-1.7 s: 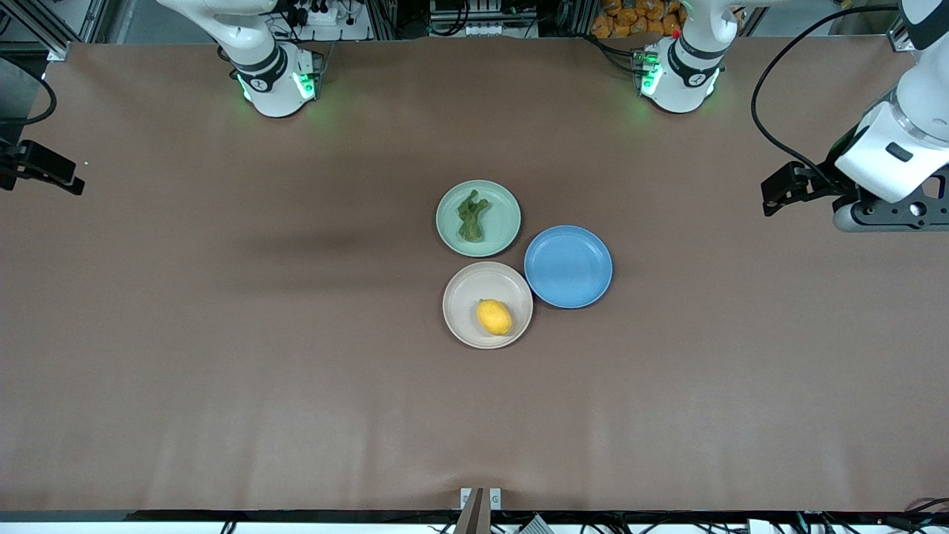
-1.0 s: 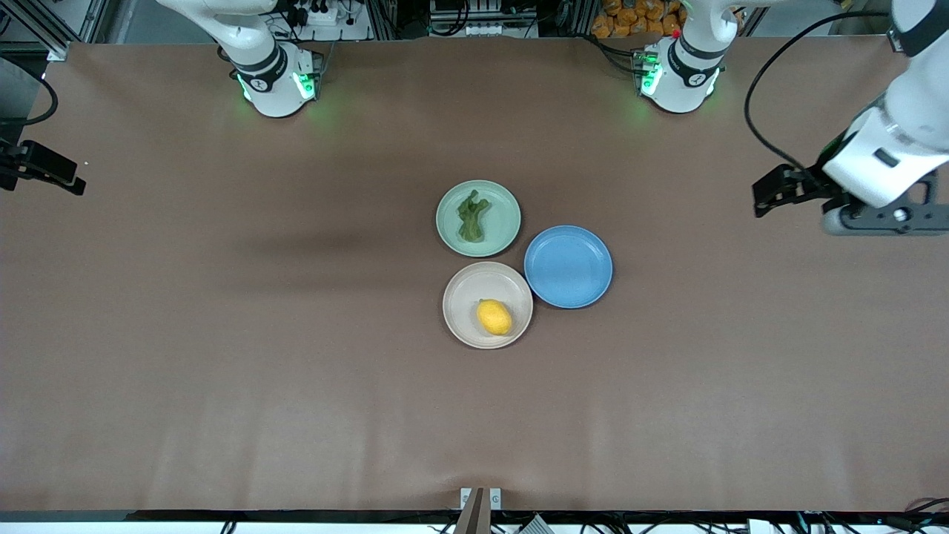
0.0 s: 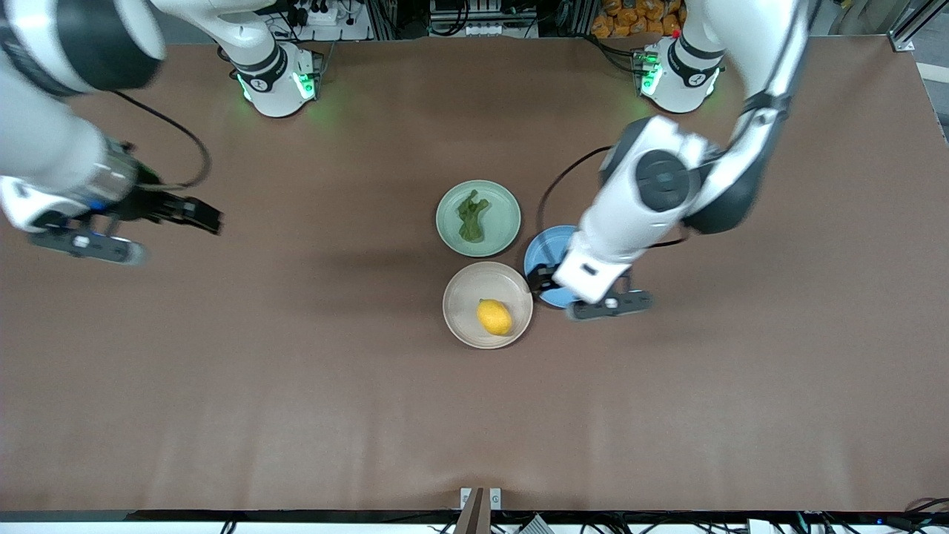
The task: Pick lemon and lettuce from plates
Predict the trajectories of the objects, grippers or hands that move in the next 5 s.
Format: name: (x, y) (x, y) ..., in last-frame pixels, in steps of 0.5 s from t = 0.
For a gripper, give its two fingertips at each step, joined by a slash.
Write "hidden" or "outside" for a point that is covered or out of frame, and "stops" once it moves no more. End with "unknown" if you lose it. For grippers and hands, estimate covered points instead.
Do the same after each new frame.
yellow lemon: (495, 317) (495, 317) (495, 317) (496, 318) (499, 324) (531, 338) (607, 341) (671, 337) (713, 331) (703, 326) (703, 326)
robot's left gripper: (539, 291)/(585, 285) (477, 311)/(515, 302) (469, 315)/(505, 307) (478, 319)/(510, 311) (481, 323)/(505, 317) (506, 343)/(531, 333) (590, 347)/(619, 338) (651, 339)/(680, 334) (693, 332)/(721, 328) (683, 329)/(710, 326) (679, 330)/(717, 326)
robot's right gripper: (161, 217)/(215, 228) (259, 229)/(307, 242) (334, 233)/(376, 250) (378, 225)/(416, 245) (413, 229)/(447, 248) (439, 224)/(473, 240) (448, 215)/(482, 228) (455, 217)/(481, 226) (468, 224)/(469, 225) (462, 234)/(463, 234) (409, 245)/(409, 245)

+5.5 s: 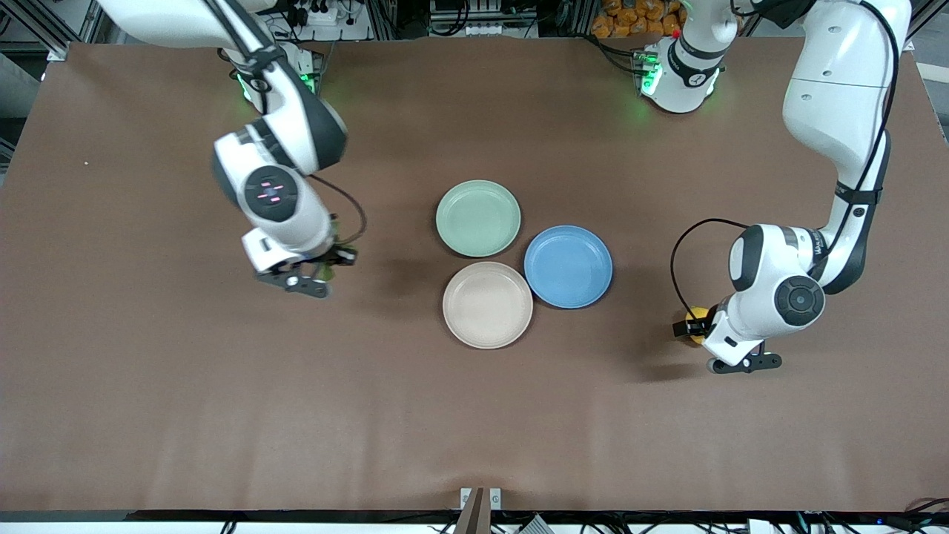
green lettuce leaf: (323, 249) (250, 254) (215, 256) (227, 267) (240, 275) (243, 276) stops
robot's left gripper: (680, 333)/(720, 328) (695, 341)/(737, 336) (722, 334)/(769, 328) (753, 310)/(806, 303) (765, 282)/(822, 275) (767, 266)/(828, 260) (768, 247)/(830, 242) (766, 213)/(831, 214) (769, 206)/(834, 208) (774, 202)/(840, 204) (777, 200)/(843, 202)
robot's right gripper: (330, 260)/(331, 261) (239, 261)/(240, 261) (218, 260)/(219, 260) (221, 267)/(224, 267) (197, 268)/(224, 270) (164, 261)/(209, 267) (120, 241)/(171, 245) (64, 212)/(122, 216) (25, 186)/(88, 191) outside/(61, 184) outside/(58, 183)

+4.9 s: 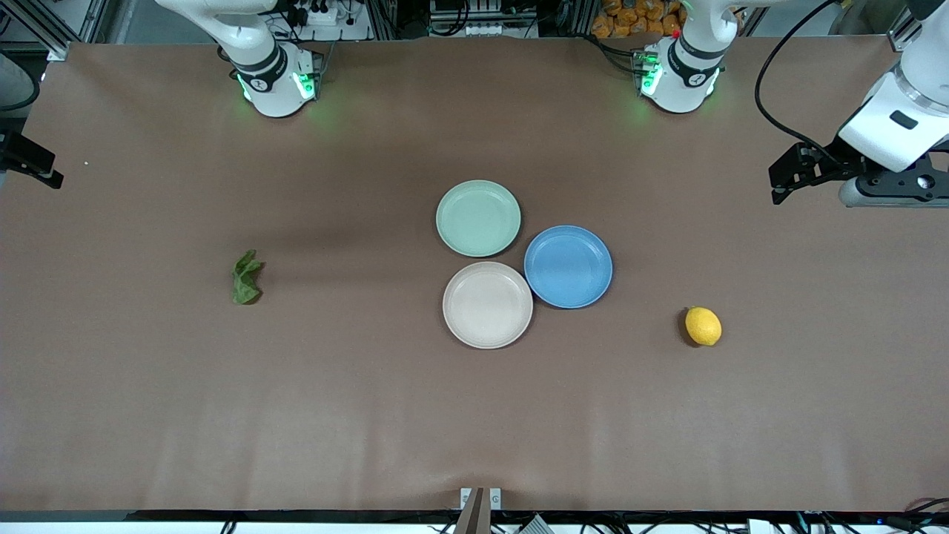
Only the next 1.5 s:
robot's left gripper: (777, 200)/(842, 202) (789, 196)/(855, 197) stops

